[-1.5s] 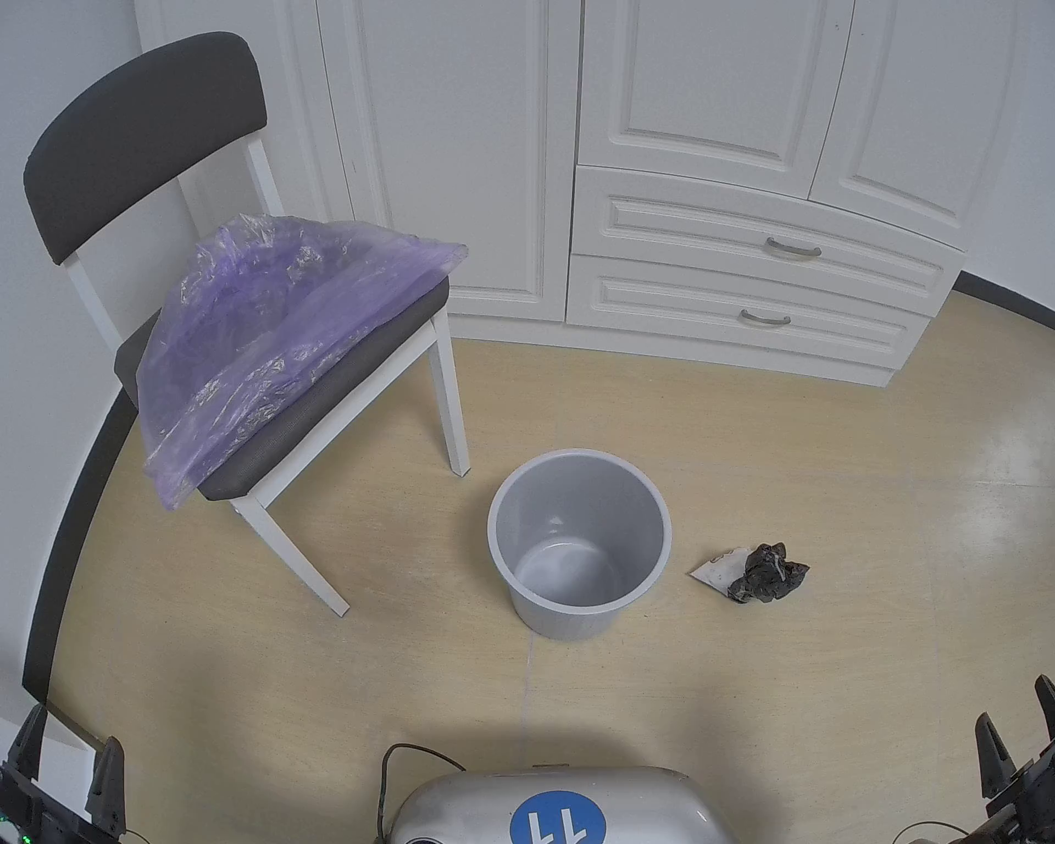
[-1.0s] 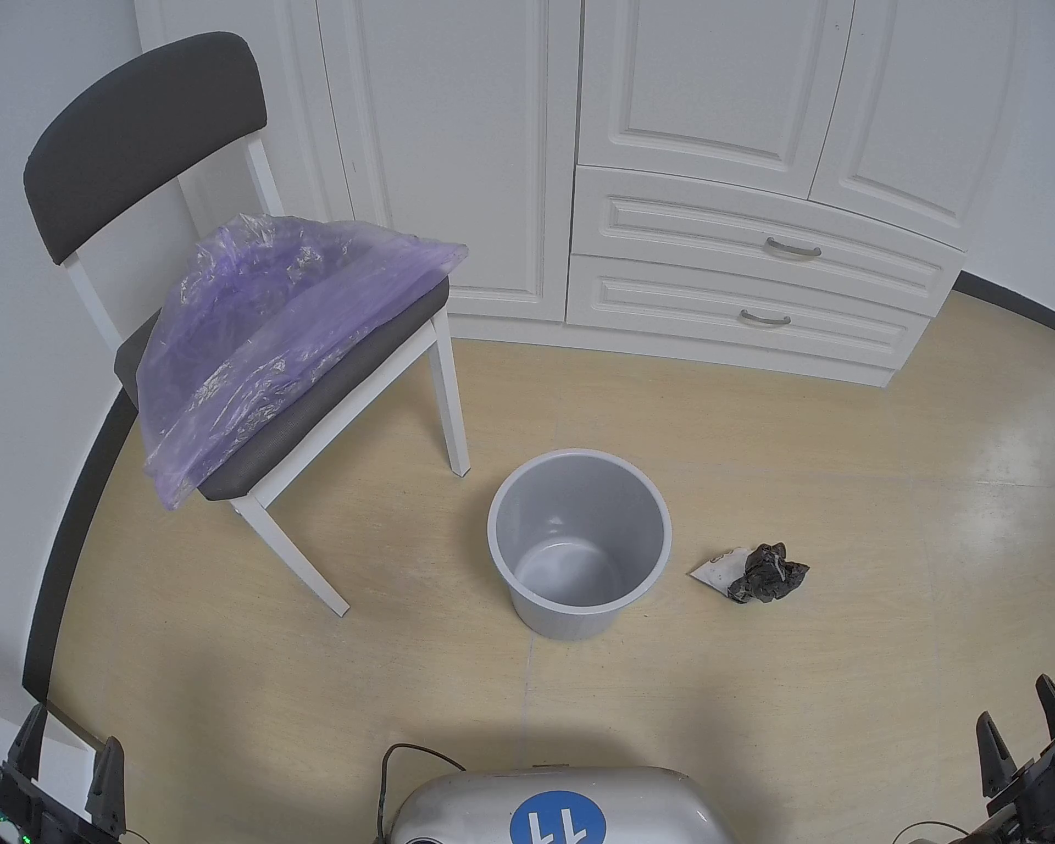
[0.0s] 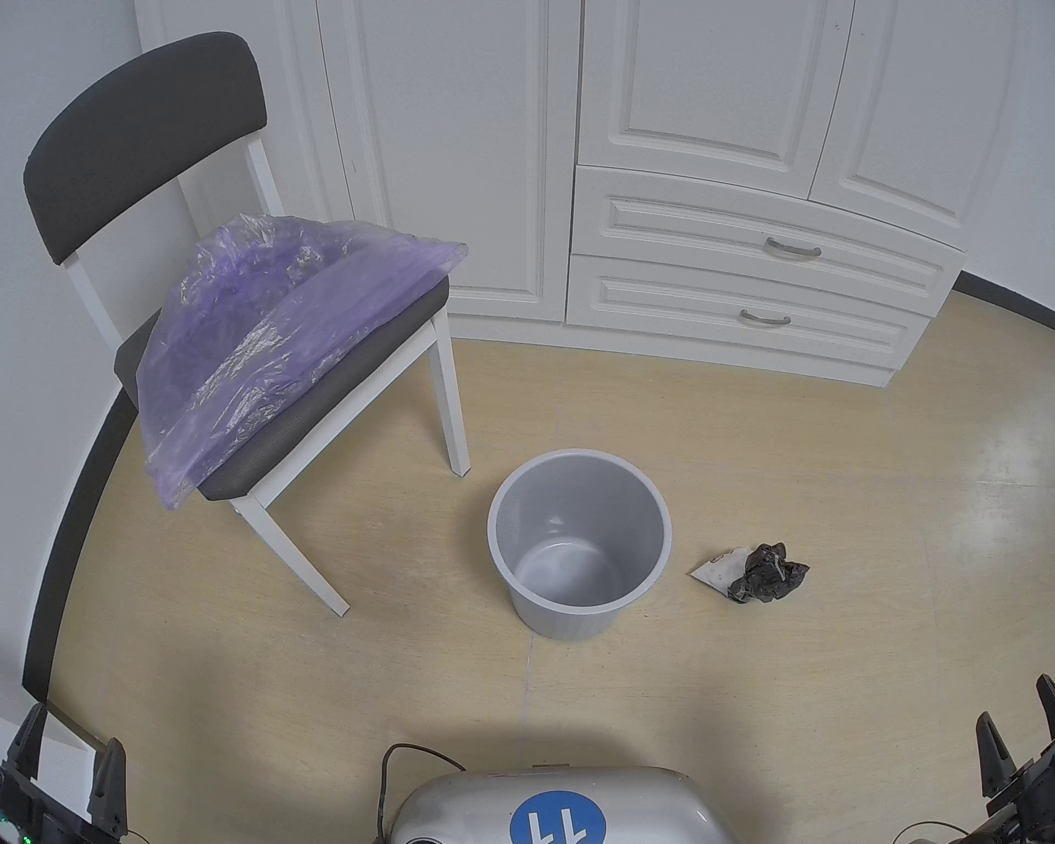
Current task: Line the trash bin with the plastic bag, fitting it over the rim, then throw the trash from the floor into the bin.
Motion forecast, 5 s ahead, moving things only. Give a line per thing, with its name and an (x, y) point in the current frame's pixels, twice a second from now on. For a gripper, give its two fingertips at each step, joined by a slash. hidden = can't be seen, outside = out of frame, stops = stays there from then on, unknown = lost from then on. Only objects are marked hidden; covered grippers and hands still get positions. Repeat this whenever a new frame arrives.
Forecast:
robot's left gripper: (44, 708)/(115, 740) (47, 706)/(124, 748) (42, 705)/(117, 741) outside/(56, 696) (3, 529)/(80, 558) (63, 462)/(144, 497) (111, 437)/(187, 474) (133, 419)/(207, 452) (120, 398)/(194, 427) (77, 364)/(152, 392) (90, 406)/(164, 439)
robot's right gripper: (984, 716)/(1039, 680) (979, 722)/(1038, 679) (980, 720)/(1040, 678) (1012, 694)/(1052, 659) (1051, 523)/outside (1016, 431)/outside (998, 432)/(1046, 408) stops

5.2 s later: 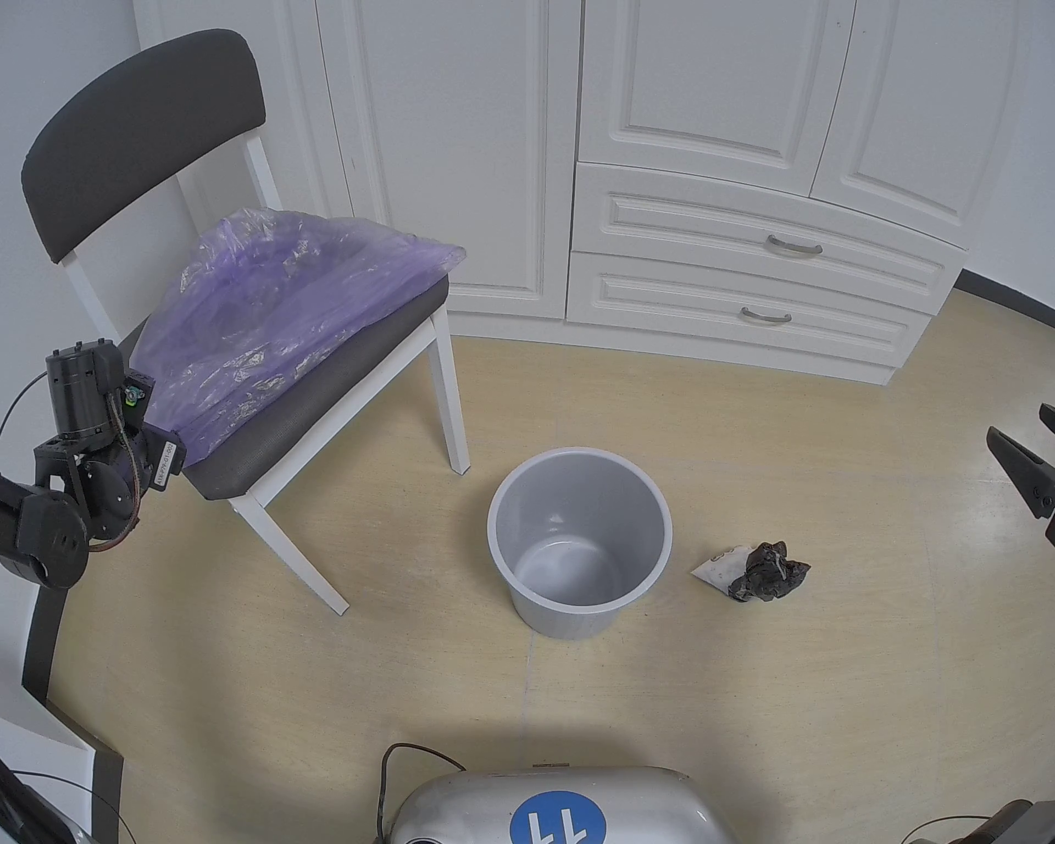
purple plastic bag: (270, 321) (274, 315) (278, 309) (280, 305) (285, 307) (300, 314) (315, 323) (334, 327) (359, 343) (383, 393) (406, 460)
robot's left gripper: (96, 404)/(169, 435) (110, 360)/(184, 386) (124, 356)/(198, 383) (156, 370)/(161, 371) (164, 361)/(168, 362) (223, 314)/(228, 315) (241, 322)/(246, 322) (289, 316)/(295, 316) (334, 313)/(341, 313) (330, 308)/(337, 309) (326, 297)/(334, 298)
robot's right gripper: (993, 434)/(1042, 412) (994, 433)/(1043, 411) (993, 434)/(1042, 412) (991, 436)/(1040, 413) (1001, 425)/(1048, 402) (1021, 384)/outside (914, 380)/(971, 378) (694, 446)/(791, 430) (618, 486)/(719, 472) (579, 454)/(671, 470) (561, 533)/(653, 536)

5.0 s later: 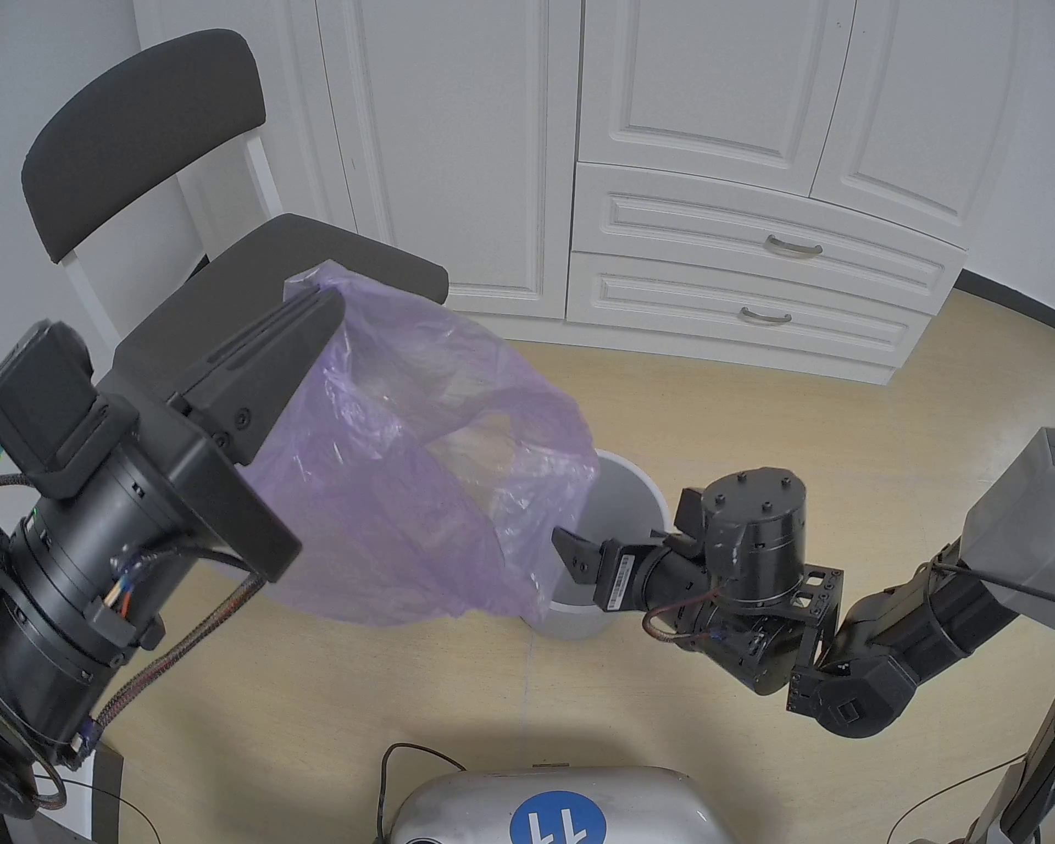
purple plastic bag: (406, 460) (401, 469) (397, 478) (368, 462) (323, 430) (327, 439) (343, 450) (347, 445) (340, 443) (331, 450) (323, 458)
robot's left gripper: (326, 297)/(334, 298) (291, 255)/(299, 255) (262, 224)/(269, 222) (217, 183)/(222, 180) (197, 158)/(203, 155) (195, 151)/(200, 147) (191, 142)/(196, 138) stops
robot's right gripper: (561, 533)/(653, 536) (572, 597)/(664, 588) (581, 610)/(660, 599) (582, 559)/(647, 551) (515, 625)/(584, 618) (512, 599)/(583, 596) (491, 608)/(560, 610) (508, 597)/(576, 601) (525, 567)/(591, 575) (515, 586)/(582, 591) (513, 597)/(575, 599)

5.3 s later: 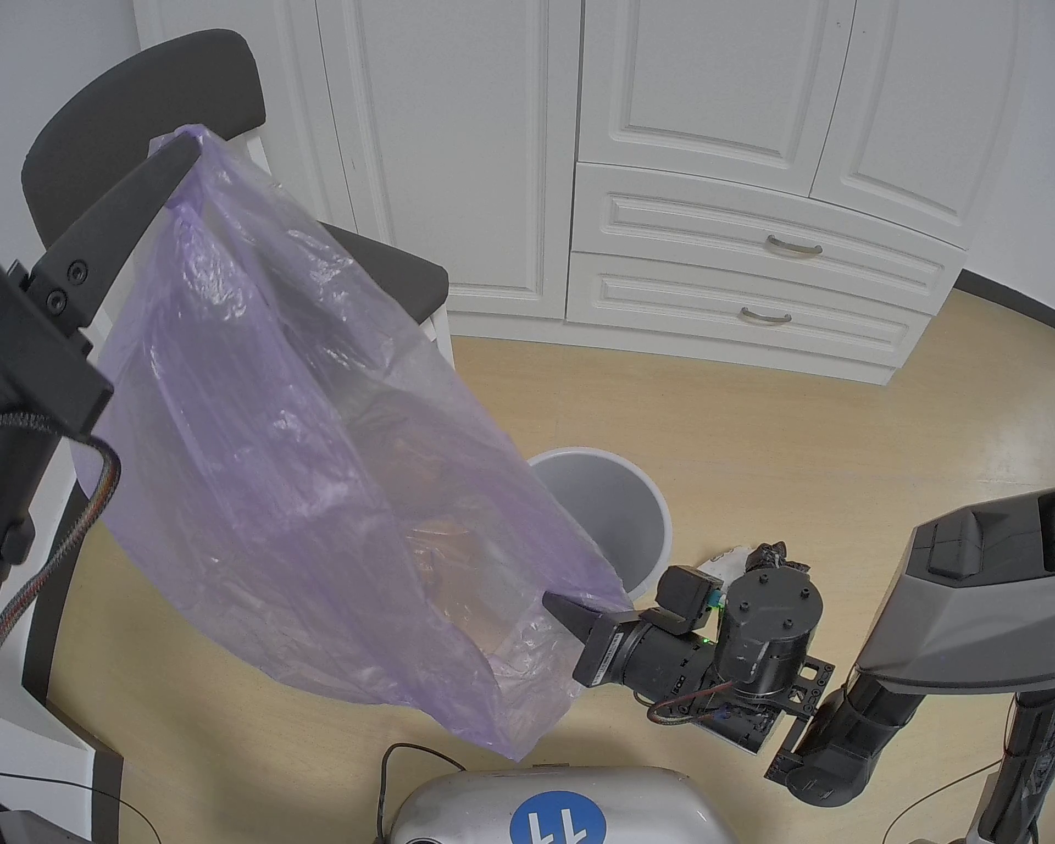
purple plastic bag: (328, 458) (335, 455) (331, 448) (323, 442) (329, 445) (321, 464) (328, 485) (404, 498) (526, 507) (648, 516) (638, 522)
robot's left gripper: (186, 147)/(191, 143) (186, 147)/(191, 143) (177, 144)/(182, 140) (168, 141)/(172, 137) (174, 146)/(179, 141) (173, 145)/(177, 141) (176, 149)/(181, 146) (236, 215)/(242, 213) (339, 327)/(347, 328) (341, 388)/(348, 390) (295, 390)/(301, 392)
robot's right gripper: (549, 598)/(553, 598) (524, 603)/(583, 598) (522, 608)/(597, 597) (558, 595)/(562, 595) (542, 593)/(577, 589) (513, 607)/(578, 601) (547, 596)/(551, 596) (636, 474)/(640, 474) (762, 405)/(766, 405) (883, 390)/(887, 389) (889, 490)/(894, 487)

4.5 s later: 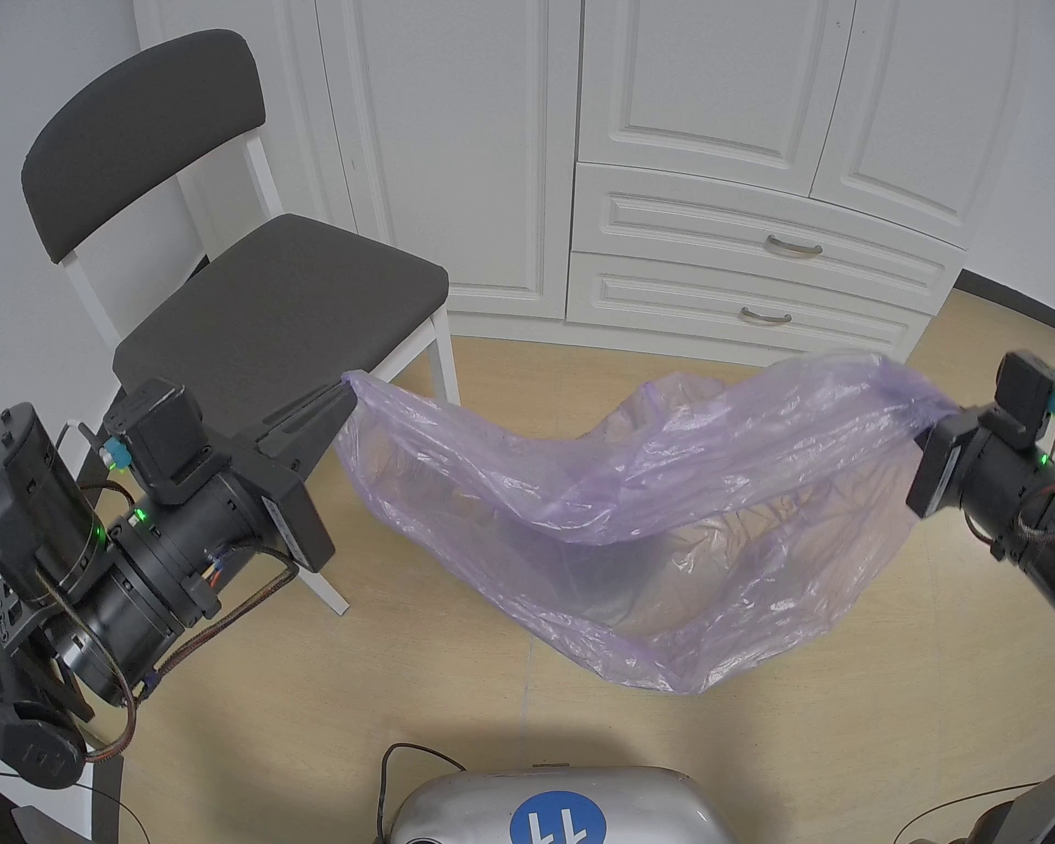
purple plastic bag: (648, 516) (638, 522) (629, 527) (631, 532) (652, 534) (651, 572) (613, 572) (594, 561) (580, 547) (575, 549) (567, 532)
robot's left gripper: (341, 388)/(348, 390) (295, 390)/(301, 392) (283, 386)/(289, 388) (314, 333)/(320, 335) (463, 363)/(471, 366) (628, 410)/(637, 412) (587, 370)/(595, 371) (614, 347)/(621, 347) (592, 363)/(599, 362) (605, 418)/(610, 417) (609, 425)/(615, 425)
robot's right gripper: (883, 390)/(887, 389) (889, 490)/(894, 487) (902, 500)/(906, 497) (881, 481)/(886, 478) (847, 433)/(852, 430) (770, 462)/(776, 459) (706, 502)/(712, 498) (661, 491)/(666, 489) (644, 472)/(648, 472) (632, 490)/(636, 491) (599, 485)/(603, 486)

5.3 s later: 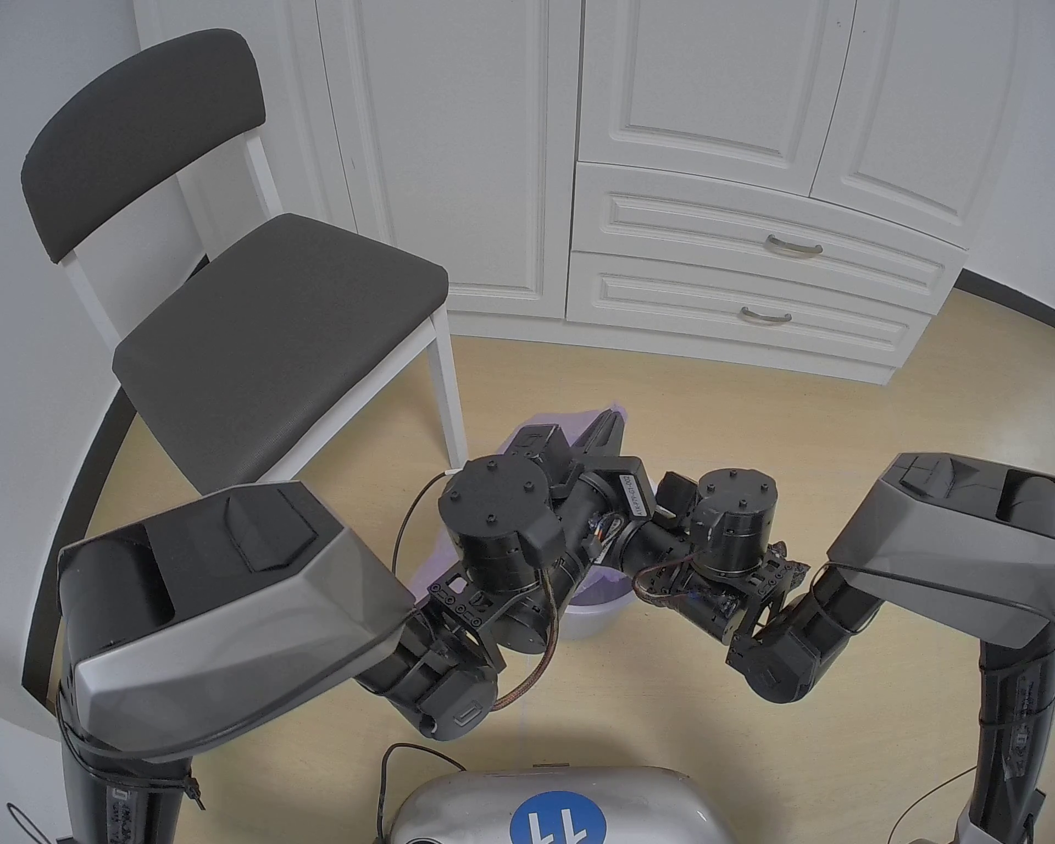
purple plastic bag: (544, 521) (560, 522) (582, 527) (606, 535) (625, 538) (633, 538) (614, 538) (599, 545) (596, 546) (602, 540) (607, 534)
robot's left gripper: (610, 418)/(616, 417) (616, 420)/(621, 420) (650, 450)/(656, 450) (647, 434)/(652, 434) (641, 430)/(646, 430) (611, 431)/(615, 430) (527, 418)/(531, 417) (496, 456)/(500, 455) (436, 482)/(439, 483) (429, 486)/(433, 486) (451, 464)/(454, 463)
robot's right gripper: (576, 501)/(579, 501) (619, 497)/(622, 498) (674, 513)/(677, 513) (713, 493)/(716, 493) (743, 477)/(746, 477) (748, 471)/(751, 471) (721, 467)/(724, 467) (719, 464)/(722, 465) (736, 476)/(739, 476) (755, 500)/(758, 499) (770, 477)/(773, 477)

